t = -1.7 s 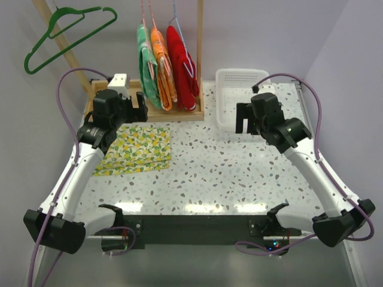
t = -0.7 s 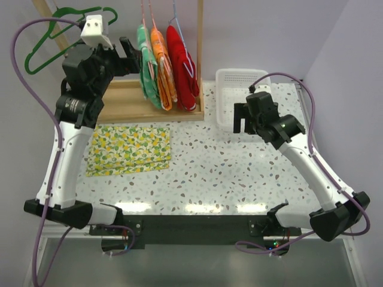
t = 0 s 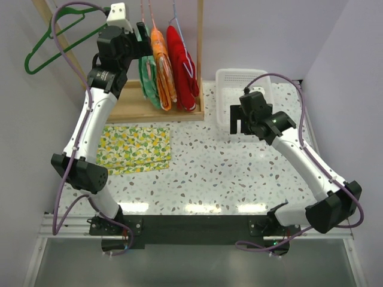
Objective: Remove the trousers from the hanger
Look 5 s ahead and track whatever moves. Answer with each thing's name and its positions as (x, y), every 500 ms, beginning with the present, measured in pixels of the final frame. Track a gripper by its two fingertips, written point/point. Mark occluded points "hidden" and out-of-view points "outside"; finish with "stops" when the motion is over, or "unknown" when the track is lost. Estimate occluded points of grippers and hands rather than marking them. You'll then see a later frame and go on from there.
green patterned trousers: (148, 67) (147, 62) (144, 61) (143, 58) (138, 51) (126, 74) (121, 115) (121, 137) (120, 142) (116, 143) (112, 144)
pink wire hanger: (147, 37) (143, 36) (140, 36) (138, 34) (126, 35) (108, 58) (98, 97) (97, 116) (97, 118) (92, 120) (87, 122)
pink wire hanger: (160, 36) (154, 36) (151, 36) (152, 36) (153, 36) (157, 36) (156, 36) (151, 36) stops
robot's left gripper: (128, 41)/(149, 39) (132, 31)/(143, 30) (137, 28)/(137, 28) (139, 25)/(139, 25) (123, 11)/(123, 11) (102, 48)/(102, 48) (97, 91)/(97, 91) (102, 107)/(102, 107) (98, 108)/(98, 108) (93, 108)/(93, 108) (90, 112)/(90, 112)
robot's right gripper: (235, 127)/(259, 127) (236, 131)/(259, 128) (236, 131)/(259, 129) (233, 132)/(256, 129) (230, 133)/(252, 131) (232, 123)/(255, 121) (197, 151)/(216, 140) (141, 169)/(158, 151) (112, 161)/(129, 140) (107, 160)/(123, 142) (106, 152)/(122, 134)

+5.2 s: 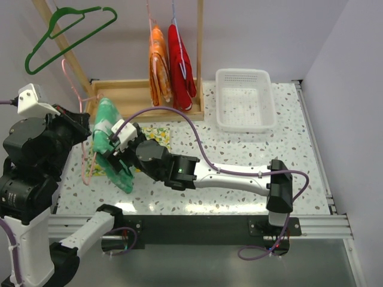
green patterned trousers: (111, 145) (108, 146) (108, 145) (112, 148) (124, 149) (130, 136) (218, 123) (234, 120) (262, 115) (261, 102) (248, 94)
pink wire hanger: (84, 124) (84, 124) (77, 127) (80, 133) (100, 145) (102, 149) (104, 148) (106, 143) (104, 139) (105, 135) (112, 133)
robot's left gripper: (87, 112)/(87, 112) (87, 113)/(87, 113) (81, 115)/(82, 115) (83, 124)/(83, 124) (103, 135)/(103, 135) (102, 145)/(102, 145) (100, 143)/(100, 143) (104, 136)/(104, 136) (101, 131)/(101, 131) (103, 129)/(103, 129) (109, 127)/(109, 127)
robot's right gripper: (106, 151)/(123, 134) (102, 156)/(117, 140) (103, 150)/(113, 139) (115, 143)/(115, 142) (121, 128)/(122, 128) (132, 115)/(133, 114) (220, 93)/(221, 92) (241, 95)/(242, 95) (267, 91)/(268, 91) (257, 71)/(258, 71) (236, 67)/(237, 67)

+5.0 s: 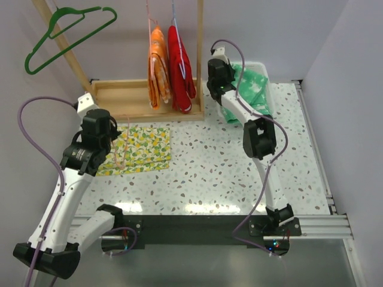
green patterned trousers: (247, 93) (242, 91) (238, 90) stops
pink wire hanger: (113, 133) (118, 129) (120, 123) (113, 94) (115, 61) (118, 34) (120, 22) (118, 25) (105, 32) (108, 37) (107, 37)
robot's left gripper: (110, 127)/(110, 127) (116, 122)/(116, 122) (115, 118)/(115, 118) (110, 87)/(110, 87) (118, 55)/(118, 55) (116, 27)/(116, 27) (110, 16)/(110, 16) (110, 27)/(110, 27) (100, 56)/(114, 53) (90, 46)/(107, 44) (129, 37)/(142, 38)
robot's right gripper: (234, 70)/(234, 70) (238, 71)/(238, 71) (231, 71)/(243, 72) (244, 67)/(261, 71) (240, 83)/(256, 86) (240, 86)/(256, 89) (239, 90)/(254, 92) (239, 91)/(254, 93) (239, 97)/(253, 99) (238, 102)/(252, 104) (241, 102)/(256, 104)

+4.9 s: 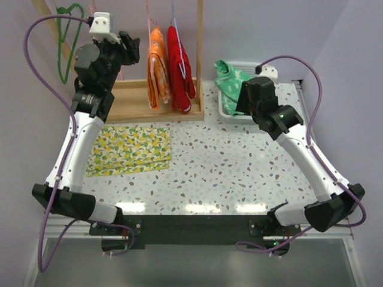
pink wire hanger: (107, 37) (106, 36) (106, 36) (106, 36) (106, 36) (106, 36) (106, 34) (105, 34) (106, 33) (109, 29) (107, 30)
orange patterned trousers: (158, 68) (158, 68) (158, 68) (156, 66) (156, 66) (156, 62) (156, 48) (143, 59) (128, 91) (137, 126) (133, 131)
pink wire hanger: (151, 36) (151, 36) (150, 36) (149, 36) (148, 36) (148, 34) (147, 25) (129, 40) (116, 67) (119, 98) (119, 103)
robot's left gripper: (124, 38)/(138, 38) (142, 33)/(155, 34) (142, 29)/(152, 28) (148, 31)/(148, 31) (147, 31)/(148, 31) (147, 29)/(147, 29) (147, 16)/(147, 16) (128, 30)/(128, 30) (116, 57)/(116, 57) (119, 94)/(119, 94) (119, 97)/(119, 97)
robot's right gripper: (241, 102)/(255, 104) (241, 105)/(255, 107) (243, 106)/(257, 108) (243, 106)/(257, 108) (243, 107)/(257, 109) (243, 107)/(257, 109) (242, 108)/(257, 109) (223, 118)/(237, 113) (188, 124)/(202, 113) (156, 130)/(168, 118) (130, 140)/(143, 126)

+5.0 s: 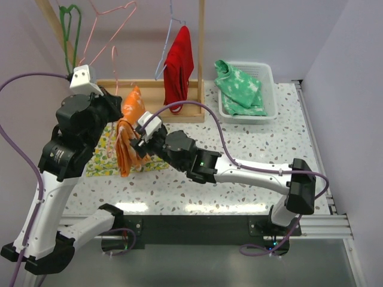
orange patterned trousers: (132, 132) (134, 131) (133, 131) (132, 131) (131, 131) (126, 129) (116, 132) (111, 134) (132, 136) (133, 145) (138, 123)
pink wire hanger: (119, 103) (119, 103) (119, 103) (118, 103) (117, 103) (112, 102) (105, 107) (101, 109) (103, 114) (120, 124) (110, 135)
robot's left gripper: (119, 97)/(119, 97) (118, 96)/(118, 96) (116, 96)/(116, 96) (117, 96)/(117, 96) (117, 96)/(117, 96) (110, 97)/(110, 97) (107, 101)/(107, 101) (101, 102)/(101, 102) (101, 107)/(102, 107) (117, 115)/(117, 115) (112, 127)/(112, 127)
robot's right gripper: (129, 138)/(142, 124) (121, 141)/(134, 128) (121, 142)/(133, 128) (123, 142)/(136, 128) (123, 143)/(136, 130) (124, 141)/(135, 128) (114, 141)/(124, 128) (112, 134)/(112, 134) (132, 129)/(133, 129) (138, 125)/(139, 125) (147, 105)/(147, 105)

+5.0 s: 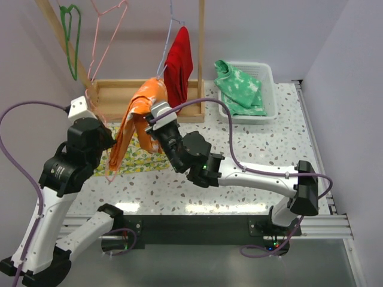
orange patterned trousers: (139, 121) (187, 128) (224, 137) (233, 122) (250, 98) (248, 86) (246, 80) stops
pink wire hanger: (109, 136) (102, 146) (106, 139) (111, 126) (119, 108) (125, 104) (130, 98) (135, 86) (133, 60) (133, 42) (135, 37)
robot's left gripper: (109, 130)/(109, 130) (98, 142)/(99, 142) (102, 135)/(102, 135) (108, 118)/(108, 118) (117, 103)/(117, 103) (123, 99)/(123, 99) (131, 97)/(131, 97) (135, 85)/(135, 85) (132, 57)/(132, 57) (133, 37)/(133, 37) (134, 37)/(134, 37)
robot's right gripper: (149, 103)/(150, 103) (204, 105)/(204, 105) (239, 119)/(240, 119) (248, 107)/(248, 107) (254, 79)/(254, 79) (240, 72)/(241, 72) (250, 60)/(250, 60) (231, 70)/(243, 71) (221, 65)/(239, 67) (233, 70)/(251, 72) (233, 73)/(251, 74)

